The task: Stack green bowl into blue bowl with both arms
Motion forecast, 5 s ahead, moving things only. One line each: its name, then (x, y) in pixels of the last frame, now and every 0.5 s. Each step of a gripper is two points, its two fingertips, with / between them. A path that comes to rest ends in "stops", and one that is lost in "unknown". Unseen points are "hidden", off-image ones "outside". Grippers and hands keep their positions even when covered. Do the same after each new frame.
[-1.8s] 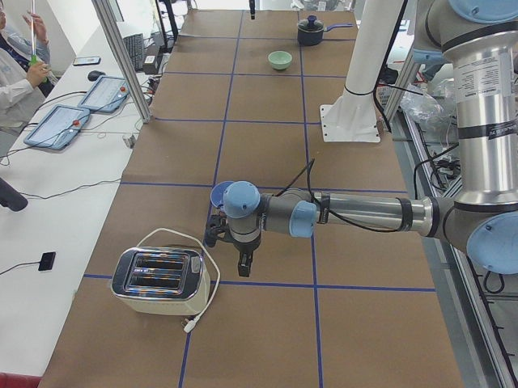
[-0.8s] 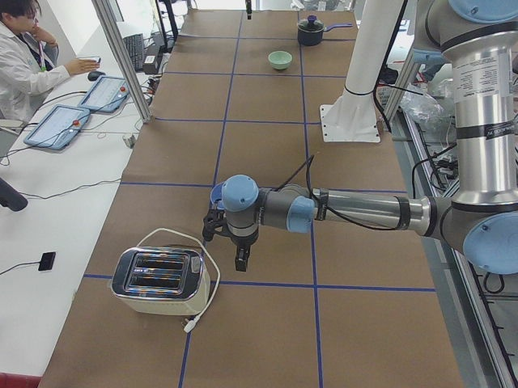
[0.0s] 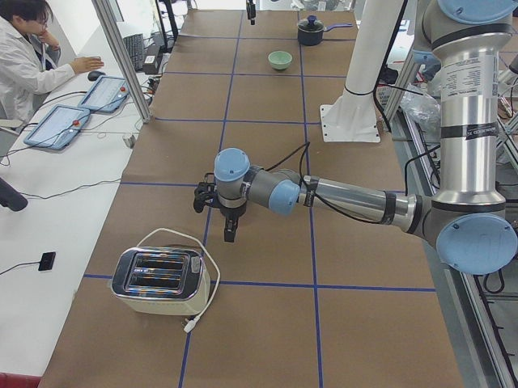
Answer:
robot's left gripper: (231, 236)/(236, 212) (240, 221)/(243, 198) (238, 219)/(240, 197) (236, 214)/(238, 193) (235, 216)/(237, 196) (230, 214)/(233, 195) (229, 215)/(232, 196) (229, 216)/(231, 201) (230, 216)/(231, 203) (229, 215)/(231, 206) (230, 212)/(230, 210)
robot's right gripper: (253, 24)/(250, 19) (252, 31)/(248, 26) (252, 36)/(247, 31) (256, 43)/(250, 38) (266, 44)/(259, 39) (269, 44)/(262, 40) (273, 47)/(266, 43) (277, 51)/(270, 47) (280, 53)/(272, 49) stops

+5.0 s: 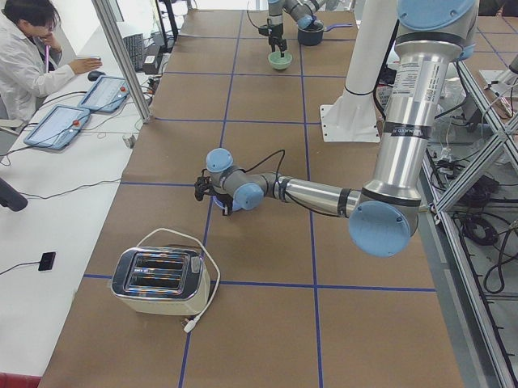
blue bowl: (228, 196) (227, 192) (226, 188) (222, 174) (221, 163) (221, 156) (223, 148) (225, 138) (227, 127) (234, 121) (240, 116)
green bowl: (280, 60) (280, 60) (280, 60) (280, 60) (280, 59) (280, 59) (279, 59) (276, 58) (273, 57) (267, 60) (260, 64)
robot's left gripper: (230, 212)/(230, 210) (230, 211)/(230, 210) (228, 201)/(228, 200) (225, 187)/(225, 186) (223, 176)/(223, 175) (225, 169)/(225, 168) (227, 162)/(227, 161) (232, 150)/(232, 149) (235, 136)/(234, 136) (241, 130)/(241, 130) (248, 126)/(248, 125)
robot's right gripper: (282, 56)/(273, 52) (280, 57)/(272, 53) (279, 57)/(273, 54) (277, 57)/(273, 55) (275, 56)/(274, 55) (274, 55)/(274, 55) (273, 54)/(272, 54) (271, 52)/(271, 51) (265, 53)/(265, 53) (256, 58)/(256, 57) (251, 63)/(250, 63)

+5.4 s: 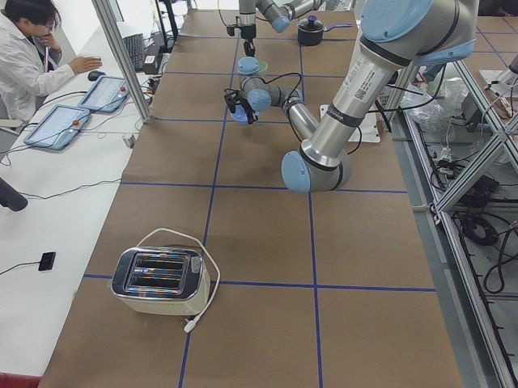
robot's left gripper: (251, 123)/(251, 122) (256, 124)/(255, 124) (257, 125)/(256, 124) (257, 124)/(256, 122) (257, 124)/(254, 116) (251, 121)/(249, 112) (245, 125)/(244, 115) (246, 130)/(245, 119) stops
robot's right gripper: (249, 65)/(249, 65) (248, 66)/(248, 66) (249, 69)/(249, 68) (250, 70)/(250, 70) (249, 71)/(249, 70) (247, 74)/(247, 73) (243, 84)/(243, 83) (242, 93)/(242, 93) (246, 98)/(246, 98) stops

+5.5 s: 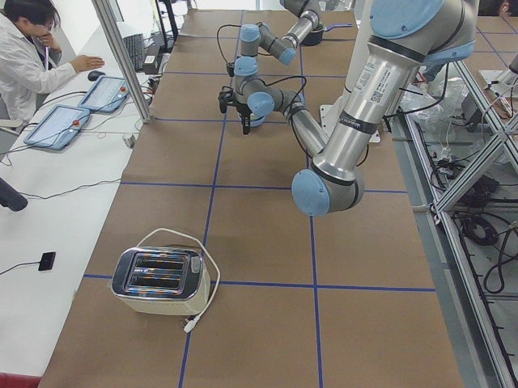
robot's left gripper: (246, 134)/(245, 124) (246, 134)/(245, 124) (246, 134)/(245, 124) (246, 134)/(245, 124) (245, 134)/(245, 124) (245, 137)/(245, 126) (241, 145)/(243, 133) (233, 164)/(238, 147) (227, 193)/(234, 173) (230, 220)/(237, 198) (233, 245)/(240, 221)
robot's right gripper: (247, 102)/(246, 101) (246, 102)/(246, 101) (247, 102)/(246, 102) (248, 104)/(246, 101) (249, 104)/(244, 95) (247, 96)/(243, 88) (243, 82)/(240, 75) (236, 70)/(234, 63) (235, 60)/(233, 53) (238, 40)/(237, 35) (243, 19)/(244, 14)

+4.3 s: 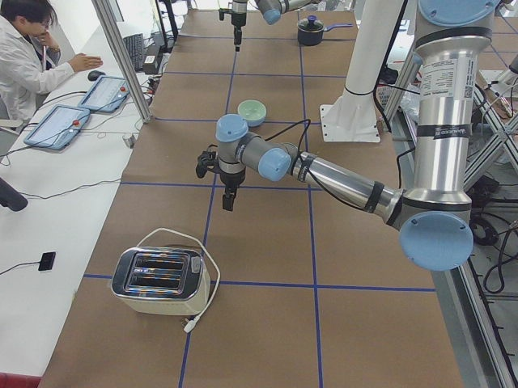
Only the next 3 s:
robot's left gripper: (229, 208)/(236, 187) (230, 236)/(238, 213) (237, 254)/(243, 230) (248, 267)/(252, 240) (250, 269)/(253, 241) (249, 272)/(252, 245) (250, 275)/(253, 247)
robot's right gripper: (236, 51)/(235, 45) (240, 25)/(240, 20) (248, 16)/(249, 9) (256, 13)/(256, 5) (260, 14)/(260, 6) (262, 14)/(262, 6) (264, 15)/(263, 7)

